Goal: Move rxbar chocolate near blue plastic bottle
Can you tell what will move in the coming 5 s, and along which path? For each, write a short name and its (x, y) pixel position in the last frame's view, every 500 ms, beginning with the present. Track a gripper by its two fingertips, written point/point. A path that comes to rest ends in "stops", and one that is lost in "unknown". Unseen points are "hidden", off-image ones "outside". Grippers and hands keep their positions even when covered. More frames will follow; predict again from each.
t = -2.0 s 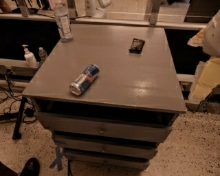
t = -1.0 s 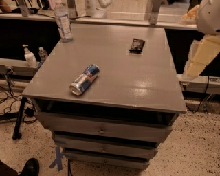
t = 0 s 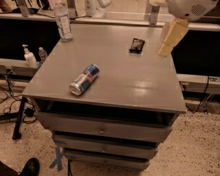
robot gripper: (150, 2)/(159, 57) (147, 0)/(157, 54) (142, 0)/(148, 49) (133, 6)/(151, 49) (130, 13)/(154, 48) (131, 19)/(157, 48) (130, 24)/(157, 49) (127, 29)/(155, 51) (127, 34)/(150, 51) (129, 39)/(143, 49) (131, 43)/(137, 47)

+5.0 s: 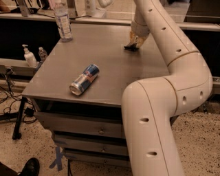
black chocolate bar: (134, 44) (131, 41) (128, 39) (114, 33) (102, 34) (92, 36) (82, 39) (75, 41) (73, 41) stops
robot gripper: (131, 43)/(137, 47) (129, 40)/(134, 43) (128, 37)/(130, 40) (115, 31)/(117, 35) (103, 31)/(105, 35) (92, 34)/(94, 37) (82, 36)/(84, 40) (75, 39)/(78, 42) (73, 40)/(75, 43) stops

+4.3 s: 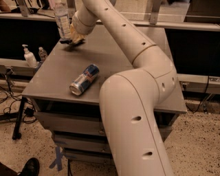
robot gripper: (72, 40)/(74, 44) (73, 40)/(75, 44) (73, 40)/(76, 44) (72, 38)/(78, 46) (67, 28)/(84, 50) (63, 20)/(86, 52) (63, 20)/(86, 52) (64, 23)/(87, 52) (70, 24)/(87, 48) (85, 18)/(98, 39) (115, 0)/(129, 25)

